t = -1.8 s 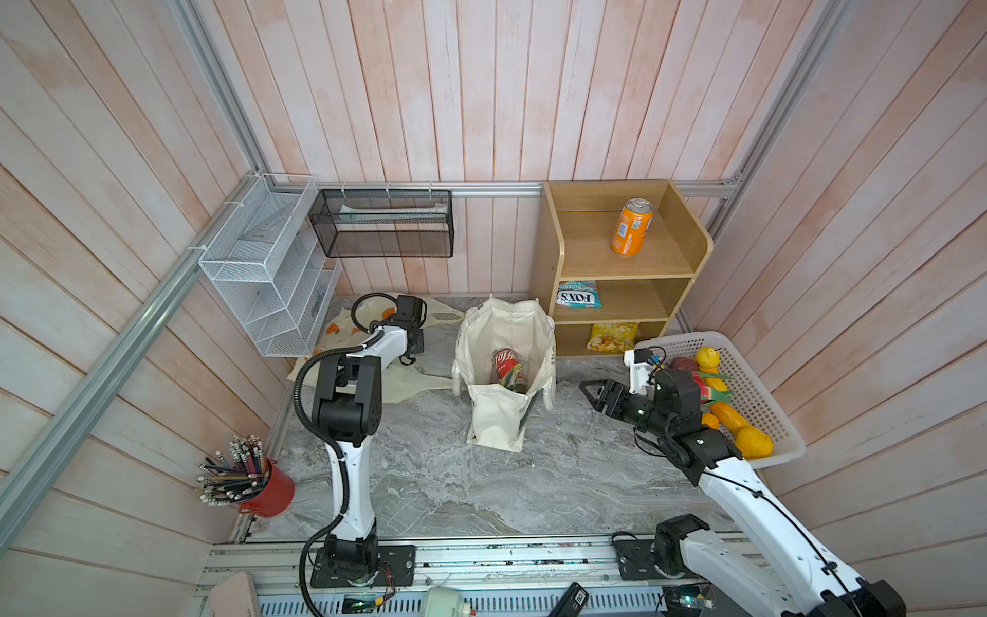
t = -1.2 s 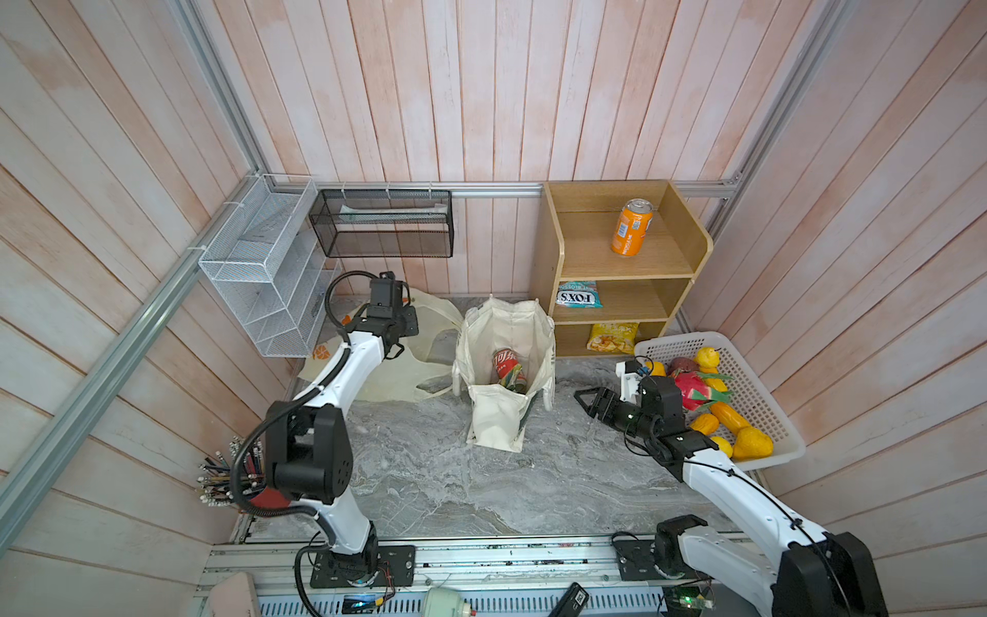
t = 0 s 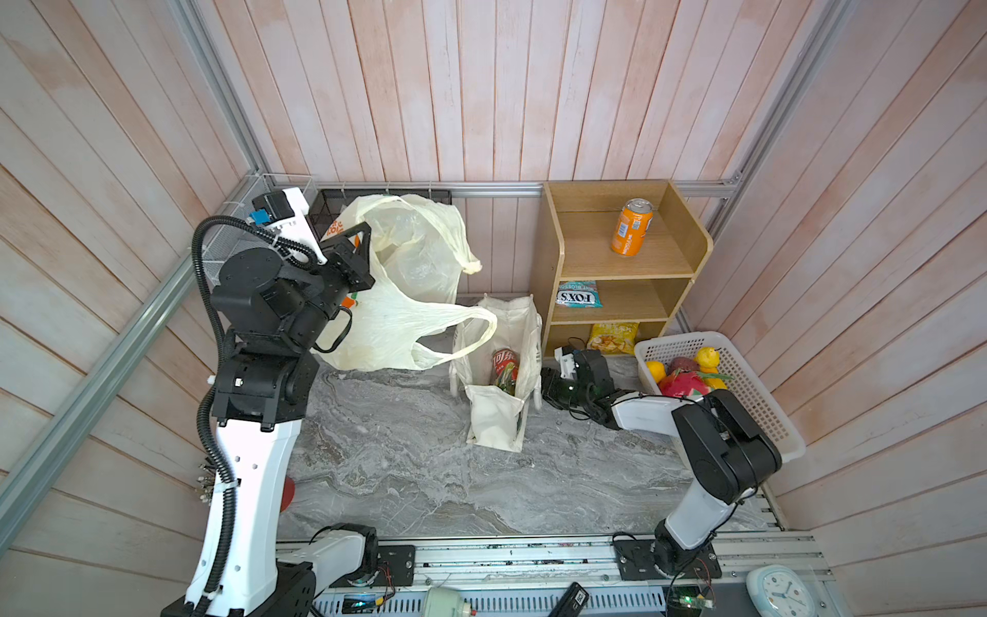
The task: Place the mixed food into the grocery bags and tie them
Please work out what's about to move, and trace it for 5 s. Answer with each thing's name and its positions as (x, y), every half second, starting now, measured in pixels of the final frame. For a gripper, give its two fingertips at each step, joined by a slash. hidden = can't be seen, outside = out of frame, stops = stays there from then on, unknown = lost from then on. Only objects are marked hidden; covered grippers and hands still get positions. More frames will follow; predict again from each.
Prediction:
cream plastic bag with orange print: (401, 285) (414, 280) (430, 285) (472, 289) (543, 320) (547, 386) (571, 372) (590, 378) (605, 412) (553, 402) (536, 394)
canvas tote bag: (497, 370) (458, 368) (415, 362) (403, 360) (401, 358) stops
red can: (504, 370) hidden hidden hidden hidden (410, 355) stops
robot's left gripper: (369, 228)/(369, 228) (378, 230)/(378, 230) (394, 234)/(394, 234) (440, 236)/(440, 236) (527, 256)/(527, 256) (532, 346)/(532, 346) (586, 344)/(586, 344) (606, 351)/(606, 351) (601, 381)/(601, 381) (534, 369)/(534, 369) (523, 364)/(523, 364)
robot's right gripper: (522, 380)/(534, 390) (478, 378)/(489, 387) (435, 370)/(445, 380) (437, 376)/(447, 385) (517, 373)/(527, 378) (561, 403)/(573, 410) (575, 389)/(588, 398) (594, 377)/(608, 385) (600, 369)/(615, 375) (582, 383)/(597, 389) (616, 366)/(632, 373)

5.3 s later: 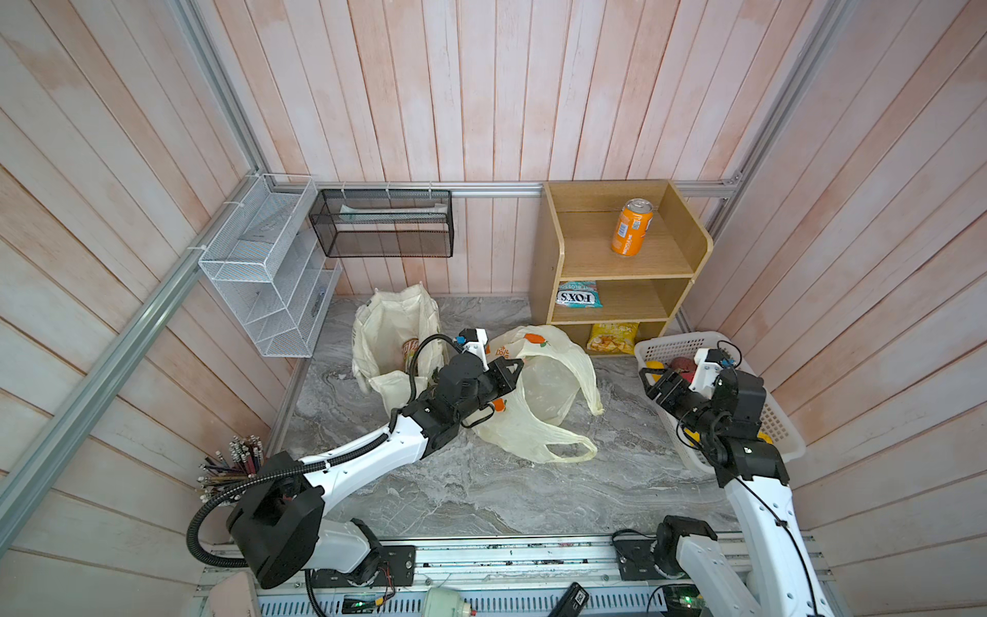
cream plastic bag with orange print: (534, 392) (533, 394) (532, 396) (532, 398) (532, 398) (542, 405) (548, 409) stops
yellow lemon: hidden hidden (706, 358) (707, 360) (705, 364) (705, 364) (705, 364) (706, 365) (705, 368) (704, 369) (686, 355)
yellow pear: (753, 443) (753, 443) (753, 443) (746, 446) hidden hidden (734, 450) stops
robot's left gripper: (522, 363)/(522, 363) (522, 366)/(522, 366) (522, 365)/(522, 365) (520, 368)/(520, 368) (522, 369)/(522, 369) (537, 375)/(537, 375) (549, 380)/(549, 380) stops
robot's right gripper: (643, 371)/(662, 386) (655, 398)/(677, 418) (667, 402)/(689, 424) (647, 401)/(662, 421) (657, 371)/(672, 392) (706, 343)/(722, 367) (713, 359)/(731, 383) (707, 355)/(732, 374) (705, 352)/(731, 369) (698, 358)/(719, 370) (707, 350)/(724, 362)

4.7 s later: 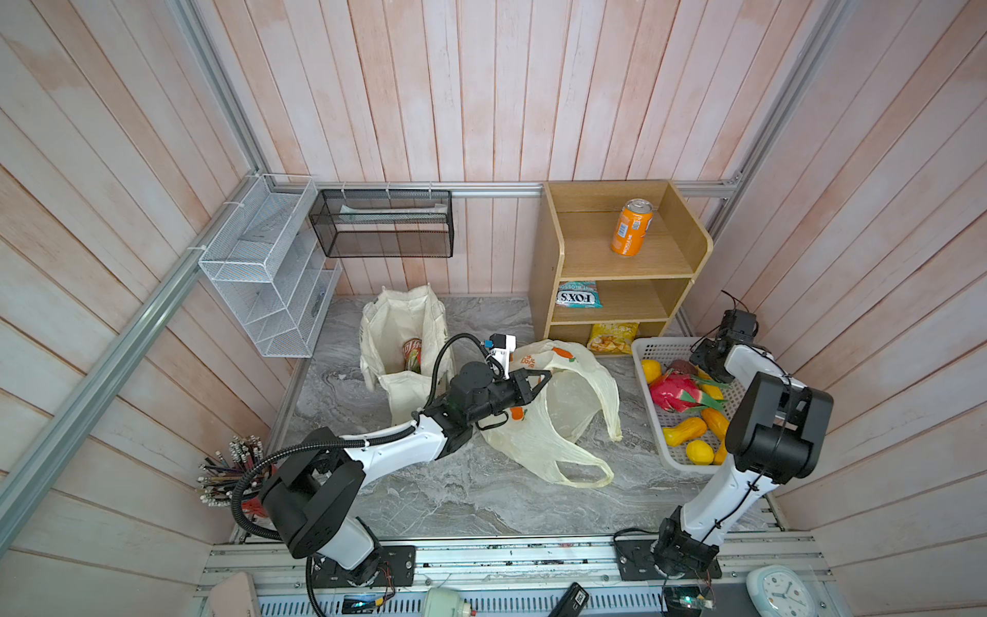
cream plastic bag with orange print: (552, 407) (549, 408) (547, 408) (554, 412) (563, 416) (567, 408) (578, 406) (579, 421) (573, 425) (561, 419) (549, 412)
yellow lemon: (703, 369) (678, 348) (632, 367) (592, 407) (585, 415) (583, 431) hidden hidden hidden hidden hidden
robot's left gripper: (550, 375)/(550, 375) (550, 378)/(550, 378) (551, 376)/(551, 376) (564, 372)/(564, 372) (575, 382)/(575, 382) (583, 376)/(583, 376) (588, 379)/(588, 379) (610, 402)/(610, 402) (575, 393)/(575, 393) (565, 389)/(565, 389) (544, 386)/(544, 386)
robot's right gripper: (700, 358)/(718, 369) (701, 342)/(718, 355) (631, 341)/(645, 347) (577, 417)/(588, 417) (576, 412)/(589, 413) (567, 431)/(582, 427) (561, 427)/(576, 425) (556, 396)/(569, 397) (540, 416)/(558, 416) (538, 412)/(558, 411) (557, 410)/(574, 407)

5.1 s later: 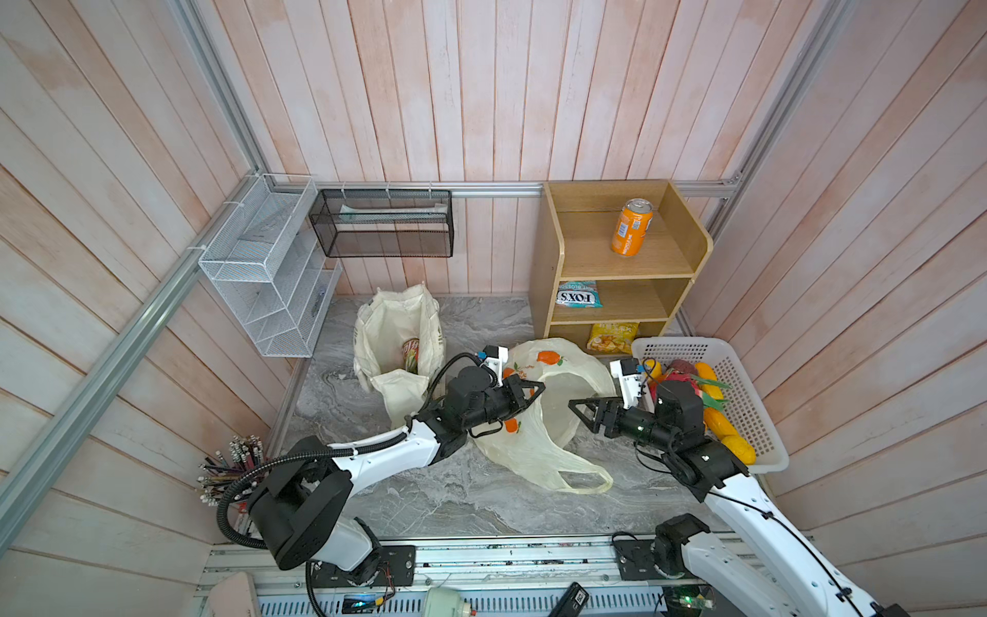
yellow pear: (734, 450) hidden (734, 450) (734, 450) (734, 450) (733, 450) (729, 450) (702, 433) stops
robot's right gripper: (570, 403)/(586, 402) (609, 348)/(632, 364) (643, 338)/(668, 363) (711, 379)/(737, 414) (727, 410)/(754, 447) (727, 423)/(753, 460) (725, 420)/(748, 454) (692, 388)/(708, 415) (704, 399)/(730, 430) (697, 416)/(724, 445) (691, 419)/(714, 445)

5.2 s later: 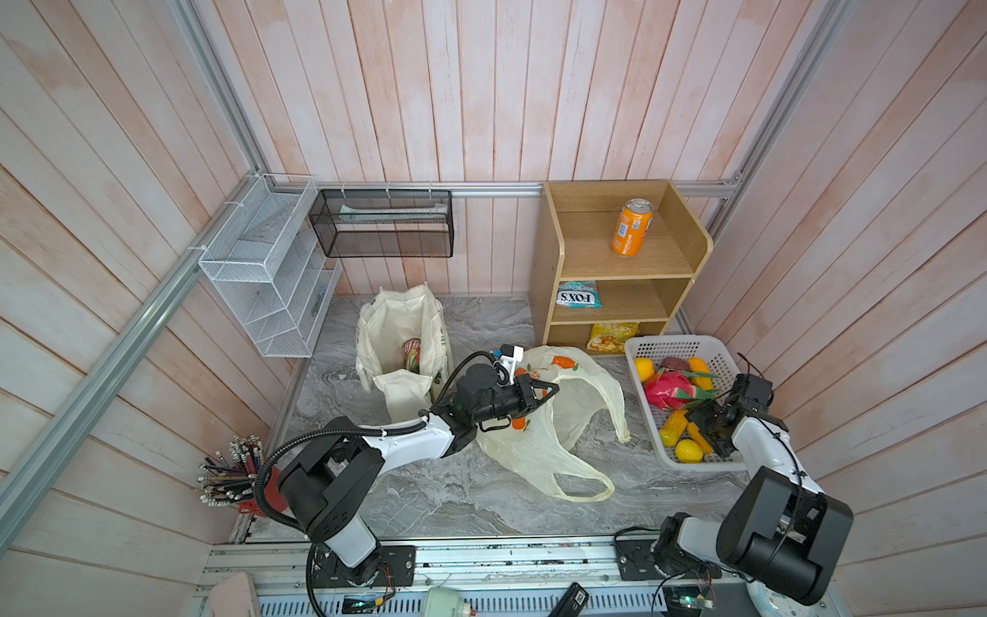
yellow pear: (702, 435) (702, 435) (698, 435) (695, 422) (677, 400) (625, 383) (588, 415) (589, 410) hidden hidden hidden
robot's left gripper: (558, 389)/(558, 389) (560, 392)/(560, 392) (560, 392)/(560, 392) (560, 391)/(560, 391) (563, 391)/(563, 391) (564, 388)/(564, 388) (574, 384)/(574, 384) (590, 387)/(590, 387) (575, 381)/(575, 381) (560, 379)/(560, 379) (559, 378)/(559, 378)
robot's right gripper: (693, 417)/(713, 440) (697, 404)/(720, 431) (690, 418)/(710, 442) (696, 414)/(709, 429) (691, 375)/(700, 391) (626, 374)/(633, 383) (579, 416)/(586, 425) (565, 399)/(576, 409) (560, 391)/(577, 402) (574, 396)/(587, 401) (600, 395)/(625, 401)

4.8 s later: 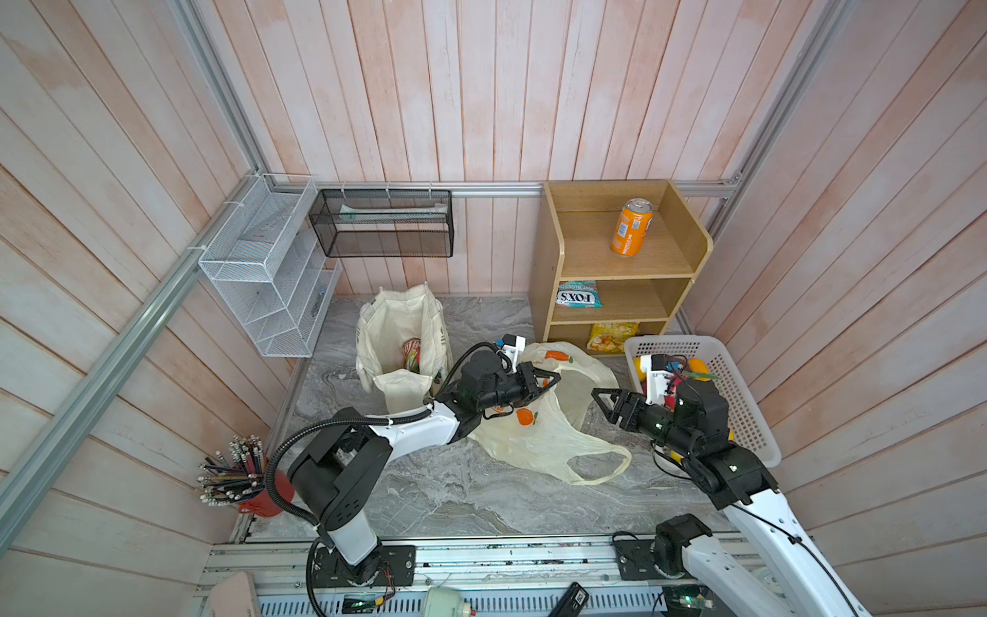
cream plastic bag with orange print: (546, 415) (546, 415) (547, 415) (555, 411) (561, 406) (558, 401) (555, 398) (555, 398) (557, 392) (590, 382) (594, 392)
robot's left gripper: (559, 378)/(559, 378) (560, 378)/(560, 378) (561, 378)/(561, 378) (550, 349)/(556, 345) (559, 367)/(572, 366) (597, 471)/(615, 484) (613, 471)/(631, 488) (609, 480)/(624, 493) (606, 455)/(606, 455) (545, 347)/(545, 347) (532, 340)/(532, 340)
robot's right gripper: (594, 391)/(611, 396) (599, 398)/(625, 405) (607, 393)/(608, 394) (609, 377)/(610, 377) (606, 378)/(606, 378) (606, 376)/(607, 377) (607, 378)/(607, 378) (607, 379)/(608, 379) (626, 372)/(627, 373) (653, 330)/(654, 330) (646, 336)/(646, 336)

